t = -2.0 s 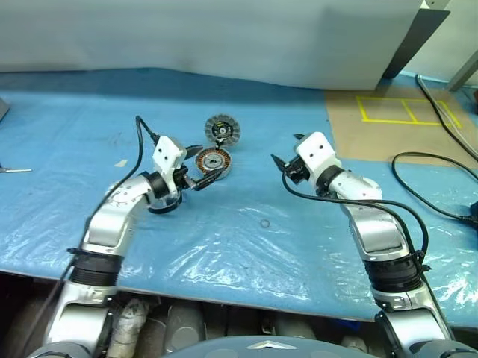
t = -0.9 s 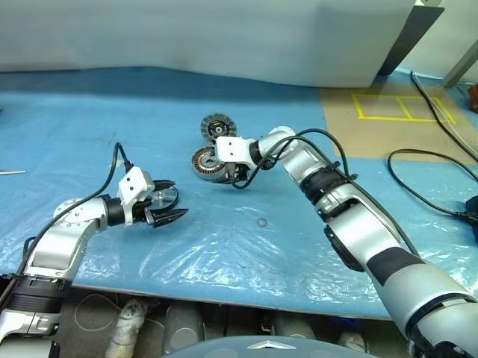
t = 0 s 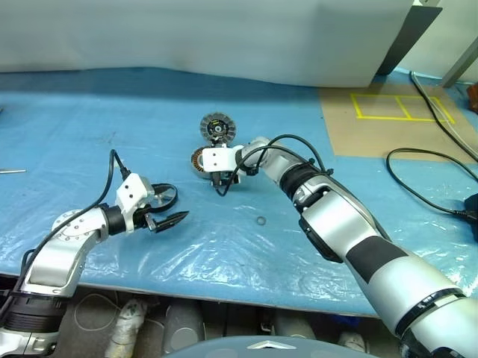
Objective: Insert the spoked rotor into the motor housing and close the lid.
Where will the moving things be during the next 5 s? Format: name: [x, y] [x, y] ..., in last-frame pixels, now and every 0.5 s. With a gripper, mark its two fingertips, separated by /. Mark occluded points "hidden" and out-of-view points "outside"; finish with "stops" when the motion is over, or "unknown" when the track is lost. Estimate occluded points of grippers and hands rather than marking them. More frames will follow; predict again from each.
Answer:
motor housing with copper coils: [209, 163] [214, 169] [223, 195] [224, 198] stops
round gray motor lid: [218, 129] [218, 133] [223, 157] [224, 160] stops
small metal ring: [261, 222] [261, 222] [259, 221] [260, 221] [262, 222] [262, 223] [262, 222] [255, 210] [230, 192] [225, 196] [226, 196]
left gripper: [173, 186]/[190, 212] [176, 189]/[192, 215] [183, 192]/[198, 219] [189, 197]/[201, 225] [195, 208]/[206, 238] [198, 206]/[208, 237] [200, 207]/[210, 239] [201, 208]/[211, 239] [196, 211]/[207, 241] [190, 213]/[201, 242] [193, 214]/[203, 243]
right gripper: [209, 158]/[210, 177] [213, 166]/[215, 183] [226, 192]/[231, 212] [226, 180]/[234, 209] [255, 198]/[249, 223] [262, 213]/[254, 233] [264, 218]/[261, 227] [258, 206]/[254, 216] [232, 186]/[229, 196] [227, 190]/[224, 200] [227, 190]/[225, 200]

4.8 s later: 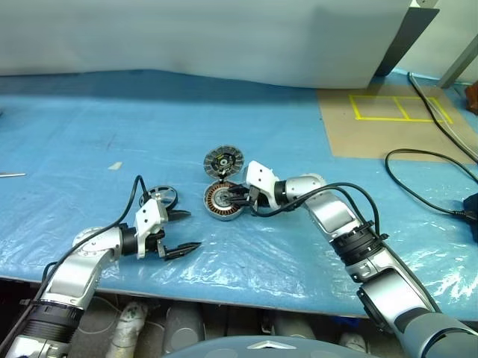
left gripper: [192, 214]/[202, 243] [193, 214]/[204, 243] [195, 214]/[205, 242] [198, 210]/[209, 239] [204, 202]/[216, 232] [203, 201]/[215, 231] [202, 199]/[214, 229] [201, 197]/[214, 226] [185, 189]/[199, 216] [152, 186]/[163, 212] [147, 178]/[156, 205]
right gripper: [228, 189]/[226, 199] [226, 191]/[225, 201] [226, 192]/[224, 202] [226, 190]/[223, 203] [225, 189]/[222, 204] [219, 193]/[218, 199] [217, 194]/[217, 199] [216, 194]/[216, 200] [221, 194]/[221, 198] [237, 188]/[237, 193] [242, 188]/[241, 192]

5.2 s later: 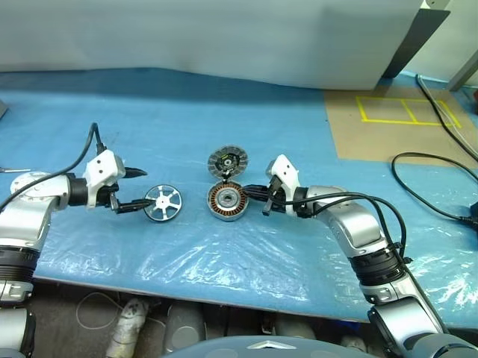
spoked rotor: [162, 203] [162, 203] [164, 202] [159, 198] [157, 202] [165, 207] [202, 196] [215, 197] [222, 196] [225, 195] [227, 194]
left gripper: [148, 174]/[156, 201] [164, 192]/[163, 214] [175, 194]/[172, 216] [170, 192]/[167, 213] [168, 195]/[167, 204] [176, 197]/[176, 206] [210, 185]/[211, 195] [224, 185]/[225, 194] [232, 185]/[232, 193] [235, 183]/[235, 190] [238, 183]/[237, 189]
right gripper: [243, 188]/[242, 192] [241, 190]/[240, 194] [242, 190]/[241, 194] [243, 189]/[243, 194] [244, 189]/[243, 194] [246, 189]/[246, 193] [258, 184]/[257, 188] [261, 188]/[260, 191] [264, 190]/[262, 194] stops

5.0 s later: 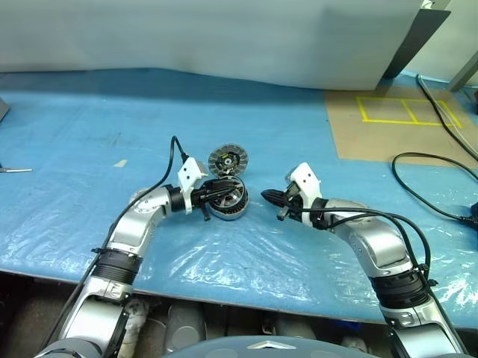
motor housing with copper coils: [229, 201] [227, 201] [230, 200] [235, 200] [235, 200] [235, 200] [236, 201] [235, 201] [234, 201] [229, 199] [226, 190]
round gray motor lid: [228, 161] [226, 162] [230, 162] [235, 162] [236, 162] [239, 177] [240, 196] [239, 196] [238, 195] [233, 194] [226, 185]
left gripper: [238, 183]/[237, 189] [226, 181]/[232, 203] [171, 178]/[180, 193] [181, 126]/[191, 137] [224, 139]/[229, 145] [248, 164]/[249, 169] [241, 192]/[241, 198] [219, 185]/[220, 191] [197, 177]/[199, 183] [184, 183]/[187, 187] [186, 182]/[188, 186]
right gripper: [262, 192]/[261, 195] [256, 189]/[255, 192] [230, 185]/[229, 189] [238, 191]/[237, 195] [256, 195]/[254, 199] [264, 198]/[262, 202] [261, 196]/[259, 202] [250, 186]/[243, 203] [239, 176]/[227, 203] [232, 178]/[226, 201] [227, 169]/[217, 189]

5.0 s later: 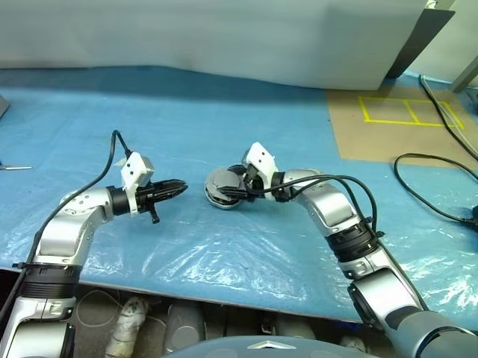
motor housing with copper coils: [226, 190] [223, 189] [218, 188] [216, 187] [217, 188] [218, 187] [218, 187] [215, 190] [212, 185] [211, 184] [209, 181]
round gray motor lid: [226, 185] [223, 184] [218, 184] [216, 183] [218, 183] [219, 183] [220, 183] [217, 184] [214, 182] [212, 180] [210, 177]
left gripper: [186, 182]/[188, 186] [189, 183]/[191, 187] [190, 183]/[193, 188] [192, 182]/[194, 187] [196, 180]/[199, 185] [199, 180]/[202, 185] [202, 179]/[204, 184] [199, 178]/[202, 183] stops
right gripper: [227, 169]/[217, 189] [226, 170]/[214, 189] [221, 171]/[208, 189] [219, 170]/[205, 187] [221, 171]/[206, 189] [223, 171]/[208, 187] [225, 170]/[209, 186] [221, 171]/[206, 186] [214, 169]/[201, 182] [210, 167]/[198, 182] [207, 165]/[196, 179]

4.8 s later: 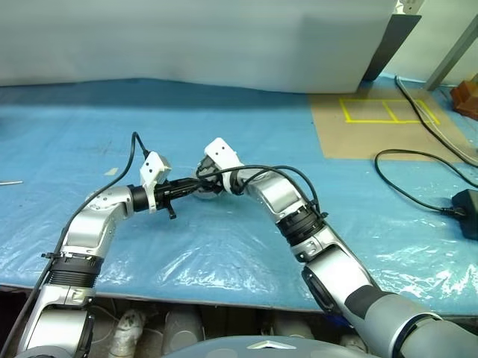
motor housing with copper coils: [209, 182] [208, 180] [207, 186] [211, 187] [214, 186] [213, 186] [211, 186] [210, 186] [207, 186] [211, 176] [217, 163]
round gray motor lid: [210, 178] [209, 176] [208, 182] [212, 183] [215, 182] [214, 181] [212, 181] [210, 181] [207, 181] [211, 171] [217, 158]
left gripper: [200, 180]/[202, 184] [192, 177]/[194, 181] [195, 172]/[197, 175] [198, 173]/[200, 178] [200, 172]/[203, 177] [199, 171]/[202, 175] [198, 169]/[201, 173] [196, 168]/[198, 172] [191, 170]/[194, 174] [195, 165]/[196, 170] [200, 158]/[198, 164]
right gripper: [207, 166]/[196, 181] [207, 163]/[196, 177] [208, 170]/[196, 186] [213, 171]/[201, 187] [226, 175]/[205, 195] [224, 179]/[215, 193] [221, 183]/[225, 191] [219, 185]/[223, 192] [217, 186]/[221, 193] [223, 177]/[227, 184] [231, 165]/[235, 172]

